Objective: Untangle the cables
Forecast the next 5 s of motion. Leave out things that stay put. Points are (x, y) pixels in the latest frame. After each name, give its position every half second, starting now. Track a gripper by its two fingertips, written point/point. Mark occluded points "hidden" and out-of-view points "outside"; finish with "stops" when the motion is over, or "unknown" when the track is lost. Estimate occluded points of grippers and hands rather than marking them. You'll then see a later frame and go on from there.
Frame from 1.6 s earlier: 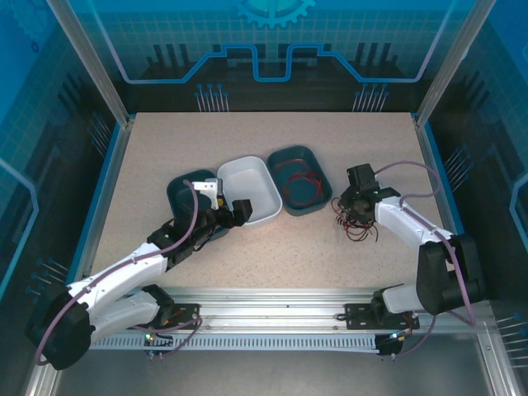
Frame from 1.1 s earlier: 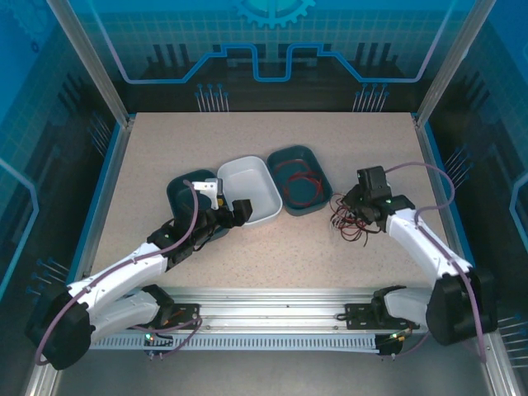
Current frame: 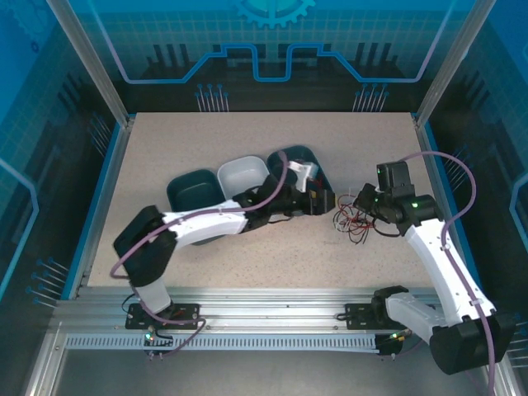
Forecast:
red cable: (351, 215) (353, 216) (357, 217) (362, 214) (368, 209) (375, 202) (367, 181) (339, 161) (319, 160) (311, 169) (304, 176)
red cable: (354, 222) (356, 223) (359, 225) (361, 227) (362, 228) (360, 238) stops
black cable: (353, 223) (355, 225) (357, 228) (359, 232) (360, 232) (359, 238) stops
black cable: (356, 226) (357, 228) (360, 232) (361, 235) (361, 235) (359, 240) stops
thin white cable: (346, 215) (348, 217) (350, 220) (353, 222) (353, 222) (351, 228) stops
robot's left gripper: (320, 197)/(335, 198) (339, 208)/(350, 207) (347, 212)/(348, 211) (357, 200)/(357, 200) (375, 203)/(375, 203) (372, 200)/(372, 200) (363, 168)/(363, 169) (321, 131)/(322, 131) (301, 148)/(301, 148) (290, 161)/(290, 161) (293, 166)/(295, 166)
robot's right gripper: (363, 200)/(363, 200) (362, 203)/(362, 203) (367, 207)/(367, 207) (385, 216)/(396, 228) (368, 212)/(383, 226) (374, 225)/(387, 240) (378, 227)/(391, 243) (385, 210)/(402, 229) (383, 203)/(407, 223) stops

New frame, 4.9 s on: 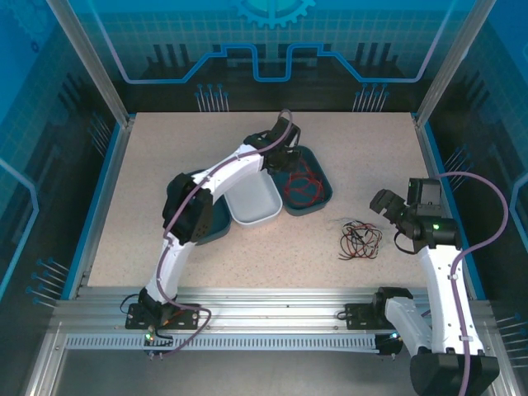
red cable: (361, 242) (361, 242) (361, 242) (360, 242) (360, 241) (359, 241) (362, 233) (362, 221) (363, 226) (368, 220) (378, 199)
black cable: (360, 240) (360, 240) (360, 240) (360, 240) (359, 240) (358, 239) (362, 234) (363, 224) (364, 229) (368, 230) (369, 232)
black cable: (360, 242) (360, 242) (360, 242) (360, 242) (359, 241) (358, 241) (361, 237) (362, 227) (366, 232) (369, 233) (372, 236)
thin white cable: (351, 230) (351, 230) (351, 230) (351, 230) (350, 230) (349, 229) (353, 225) (357, 217) (357, 227) stops
robot's left gripper: (292, 166)/(293, 166) (287, 168)/(299, 170) (274, 151)/(301, 156) (246, 165)/(275, 169) (242, 173)/(270, 176) (244, 173)/(271, 173) (263, 181)/(289, 185) (327, 202)/(344, 216) (345, 215)/(356, 225) (351, 211)/(364, 219) (353, 216)/(362, 220)
robot's right gripper: (380, 202)/(407, 220) (370, 206)/(394, 220) (367, 218)/(387, 226) (370, 238)/(379, 242) (370, 234)/(376, 237) (365, 233)/(370, 235) (375, 223)/(375, 223) (375, 218)/(375, 218) (369, 217)/(369, 217) (371, 211)/(371, 211) (388, 190)/(388, 190)

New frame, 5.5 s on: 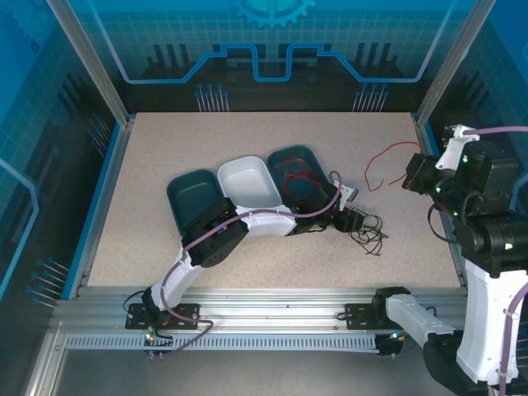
red cable: (391, 165) (386, 160) (349, 154) (310, 143) (299, 153) (297, 161) (297, 168) (297, 176) stops
robot's left gripper: (352, 217)/(362, 221) (336, 208)/(357, 220) (265, 191)/(293, 203) (192, 197)/(223, 197) (188, 199)/(220, 199) (191, 200)/(223, 200) (199, 202)/(231, 203) (204, 202)/(236, 204) (207, 202)/(238, 204) (208, 201)/(239, 203) (212, 201)/(243, 203)
robot's right gripper: (414, 158)/(414, 158) (410, 149)/(410, 149) (365, 139)/(365, 139) (323, 124)/(323, 124) (310, 124)/(310, 124) (311, 166)/(311, 166) (311, 176)/(311, 176) (314, 182)/(314, 182) (314, 185)/(314, 185) (309, 172)/(318, 171) (332, 183)/(345, 182)

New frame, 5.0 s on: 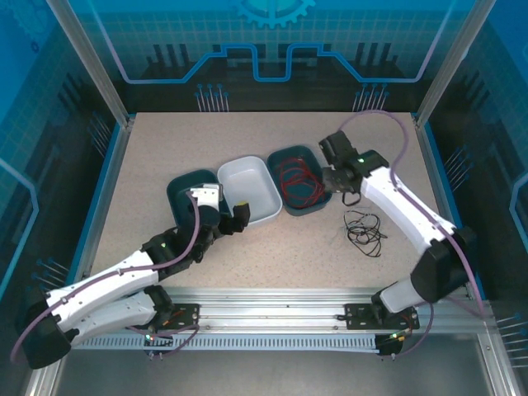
black cable: (364, 231) (364, 231) (364, 231) (364, 231) (364, 231) (371, 225) (380, 219) (385, 215) (382, 214) (375, 212) (364, 218)
black cable: (366, 236) (366, 236) (366, 236) (366, 236) (366, 236) (372, 230) (378, 222) (383, 218) (378, 218) (372, 217) (360, 223)
thin white cable: (354, 224) (354, 224) (354, 224) (354, 224) (354, 224) (362, 223) (371, 223) (378, 224) (373, 222) (367, 221) (356, 227)
robot's left gripper: (212, 201)/(243, 203) (225, 201)/(255, 206) (231, 202)/(260, 208) (233, 204)/(262, 209) (239, 204)/(268, 211) (250, 203)/(277, 210) (255, 199)/(282, 207) (257, 200)/(284, 208) (258, 201)/(285, 209) (280, 200)/(302, 207) (333, 198)/(351, 203)
robot's right gripper: (332, 182)/(344, 182) (359, 207)/(372, 213) (352, 206)/(364, 212) (370, 221)/(383, 229) (367, 235)/(379, 246) (367, 230)/(367, 230) (388, 202)/(388, 202) (396, 194)/(396, 194) (395, 194)/(395, 194) (386, 188)/(386, 188) (374, 197)/(374, 197)

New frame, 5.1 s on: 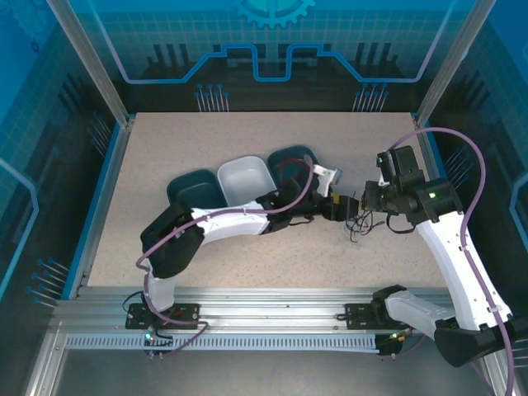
black cable: (361, 219) (364, 216) (367, 214) (384, 213) (403, 210) (394, 179) (340, 176) (296, 173) (257, 182) (252, 191) (250, 198)
black cable: (357, 224) (358, 231) (359, 238) (362, 237) (368, 235) stops
thin white cable: (354, 228) (355, 230) (356, 232) (353, 236) stops
robot's left gripper: (342, 200)/(359, 205) (356, 216)/(357, 217) (350, 223)/(351, 223) (351, 224)/(351, 224) (352, 219)/(358, 221) (344, 206)/(360, 213) (266, 168)/(295, 175) (172, 178)/(206, 174) (160, 187)/(195, 183) (163, 189)/(198, 186) (169, 189)/(203, 186)
robot's right gripper: (373, 197)/(373, 197) (374, 196)/(374, 196) (411, 170)/(411, 170) (457, 143)/(457, 143) (492, 134)/(492, 134) (457, 122)/(457, 122) (387, 111)/(387, 111) (309, 113)/(309, 113) (273, 114)/(273, 114) (257, 129)/(257, 129) (250, 155)/(250, 155)

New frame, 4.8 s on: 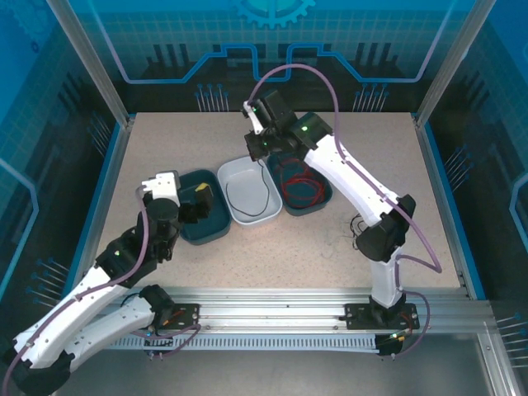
black cable: (370, 233) (370, 233) (370, 233) (370, 233) (370, 233) (370, 233) (370, 233) (370, 233) (368, 233) (360, 216) (365, 215)
robot's left gripper: (168, 188)/(202, 186) (171, 188)/(205, 186) (173, 189)/(207, 186) (176, 190)/(209, 187) (177, 190)/(210, 187) (180, 190)/(212, 187) (191, 189)/(223, 188) (203, 189)/(234, 190) (204, 189)/(235, 190) (220, 187)/(248, 191) (246, 193)/(271, 200)
robot's right gripper: (253, 144)/(253, 144) (245, 169)/(245, 169) (245, 190)/(245, 190) (243, 196)/(249, 194) (241, 176)/(253, 172) (267, 178)/(282, 173) (351, 215)/(367, 217) (368, 236)/(378, 240) (367, 238)/(369, 238) (369, 209)/(369, 209) (375, 199)/(375, 199)

